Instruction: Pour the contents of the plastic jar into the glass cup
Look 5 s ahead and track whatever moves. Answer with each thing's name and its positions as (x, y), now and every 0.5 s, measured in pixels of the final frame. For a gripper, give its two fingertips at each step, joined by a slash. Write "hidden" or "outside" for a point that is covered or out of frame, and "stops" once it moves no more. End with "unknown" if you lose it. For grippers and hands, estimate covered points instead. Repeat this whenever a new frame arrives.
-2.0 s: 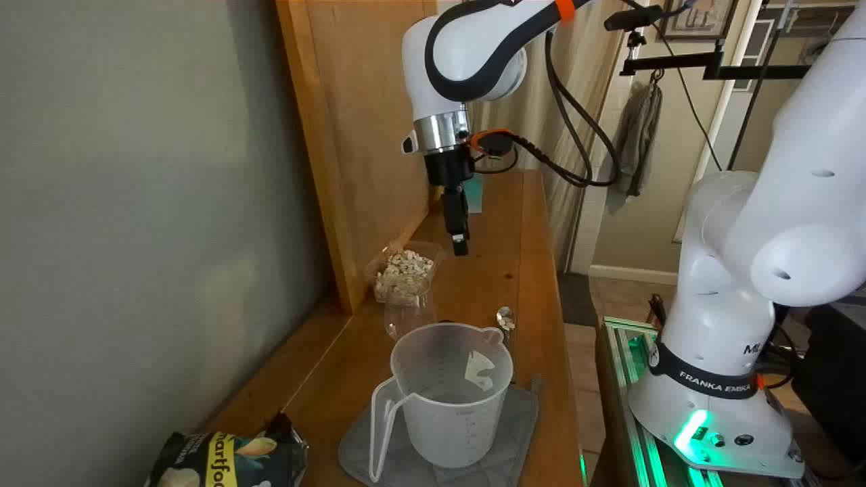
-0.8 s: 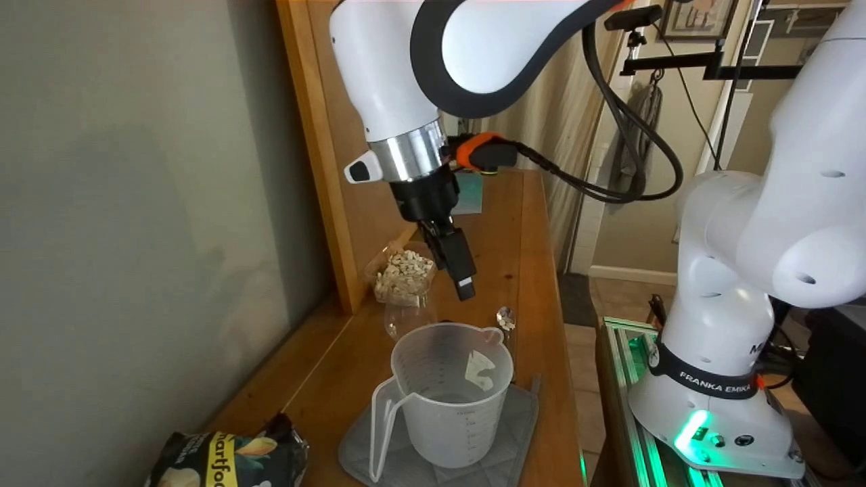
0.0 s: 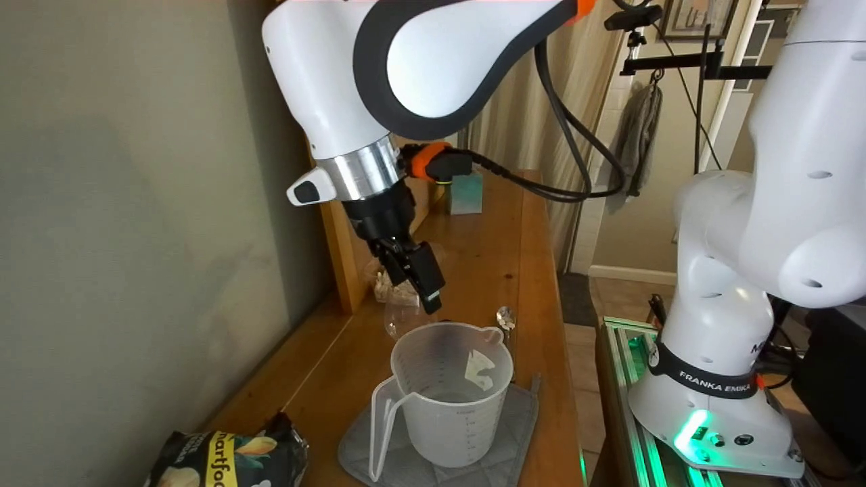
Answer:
translucent plastic measuring jug: (448, 395) (448, 395) (448, 395) (448, 395) (448, 395) (438, 382) (440, 370) (439, 365) (431, 358) (414, 348) (404, 337)
gripper: (401, 281)/(432, 307) (379, 299)/(410, 327) (390, 323)/(425, 350) (390, 334)/(427, 361) (398, 350)/(419, 366) (405, 348)/(406, 349) (403, 338)/(404, 338) (397, 334)/(399, 334) (389, 332)/(391, 332) (365, 323)/(366, 323) (342, 302)/(344, 302)

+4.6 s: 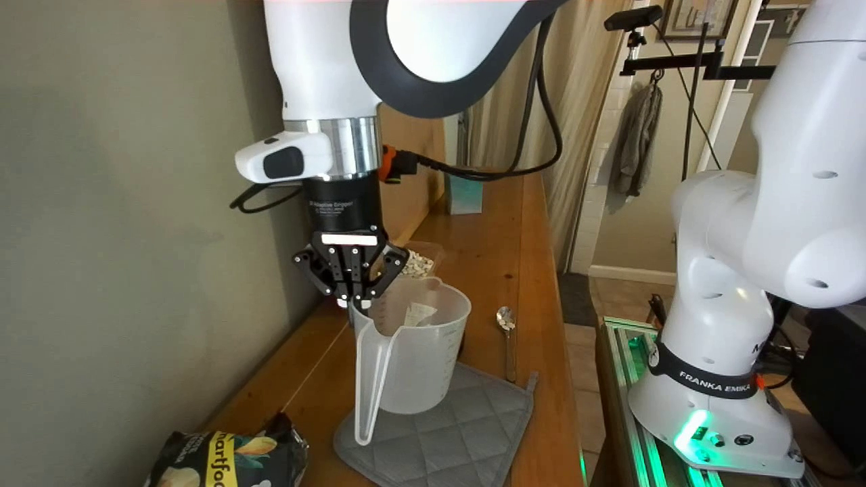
translucent plastic measuring jug: (410, 346) (403, 334) (395, 322) (392, 309) (387, 313) (385, 304) (383, 295) (382, 287) (387, 284) (391, 280) (398, 275)
gripper: (359, 321)/(361, 321) (342, 298)/(344, 298) (344, 295)/(346, 295) (346, 285)/(348, 285) (341, 286)/(343, 286) (341, 275)/(342, 276) (339, 268)/(341, 269) (342, 264)/(344, 264) (350, 262)/(352, 262) (349, 258)/(351, 258) (354, 256)/(356, 257)

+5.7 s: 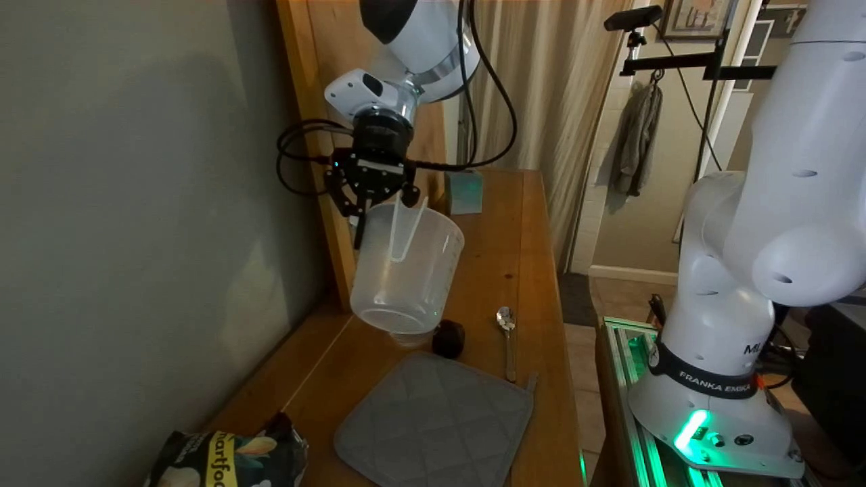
translucent plastic measuring jug: (406, 268) (408, 267) (412, 266) (417, 265) (421, 260) (425, 254) (428, 248) (429, 242) (428, 241) stops
gripper: (364, 249)/(366, 250) (366, 250)/(368, 250) (370, 250)/(372, 250) (375, 249)/(377, 250) (380, 242)/(382, 242) (383, 239)/(385, 239) (385, 233)/(387, 233) (386, 228)/(388, 228) (385, 227)/(387, 227) (380, 223)/(382, 223) (379, 222)/(381, 222)

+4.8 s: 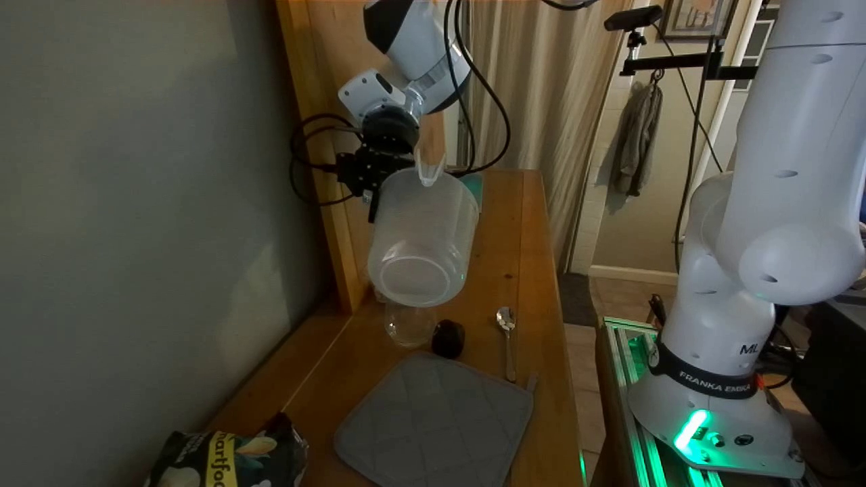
translucent plastic measuring jug: (424, 235) (424, 236) (424, 236) (425, 237) (425, 237) (424, 237) (422, 239) (419, 249) (415, 268) (409, 292) (415, 317)
gripper: (379, 222)/(381, 222) (379, 221)/(381, 222) (380, 224)/(382, 224) (380, 224)/(382, 225) (380, 224)/(382, 225) (379, 225)/(381, 225) (377, 227)/(379, 227) (378, 236)/(380, 236) (372, 257)/(374, 257) (364, 277)/(366, 277) (371, 301)/(373, 301)

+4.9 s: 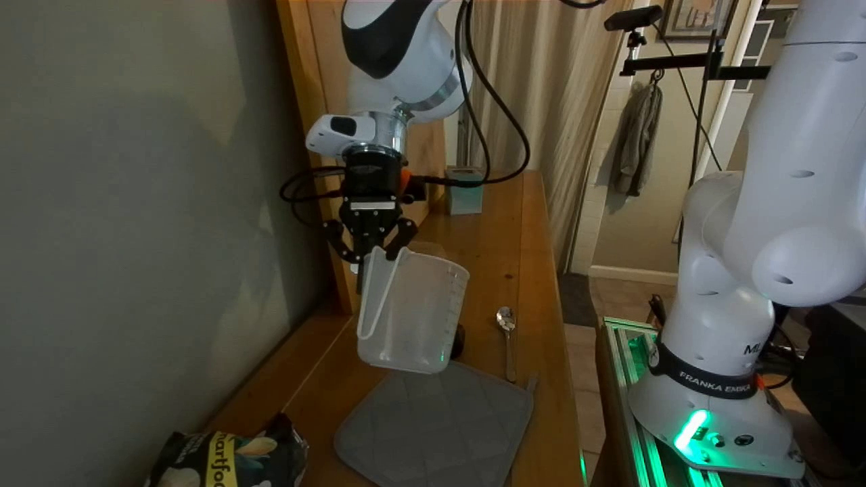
translucent plastic measuring jug: (410, 311) (429, 333) (449, 341) (454, 336) (455, 339) (457, 343) (459, 343) (457, 342) (456, 340) (456, 357) (457, 380)
gripper: (367, 294)/(369, 294) (383, 314)/(385, 314) (402, 316)/(403, 316) (408, 311)/(409, 311) (410, 313)/(412, 313) (413, 316)/(415, 316) (416, 316)/(418, 316) (416, 313)/(418, 314) (413, 311)/(414, 311) (416, 330)/(418, 330) (411, 355)/(416, 355)

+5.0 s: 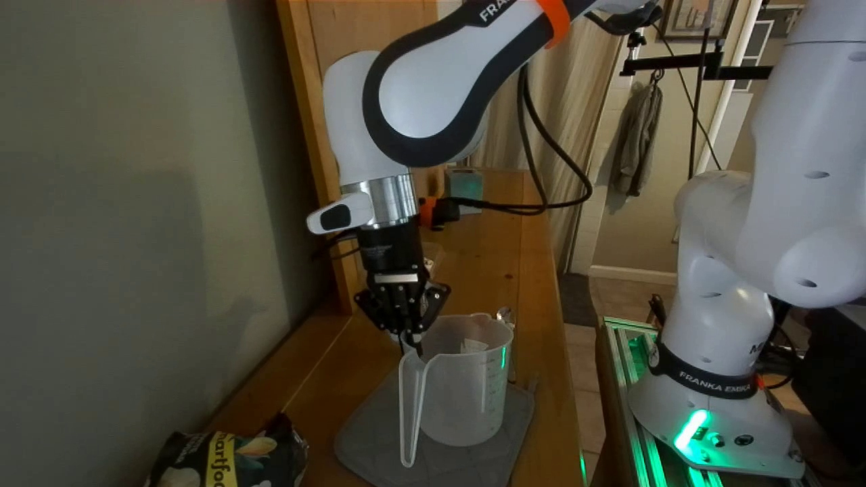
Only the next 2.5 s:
gripper: (411, 355)/(416, 355) (393, 371)/(435, 374) (396, 332)/(469, 336) (402, 294)/(482, 303) (396, 278)/(477, 301) (399, 272)/(478, 298)

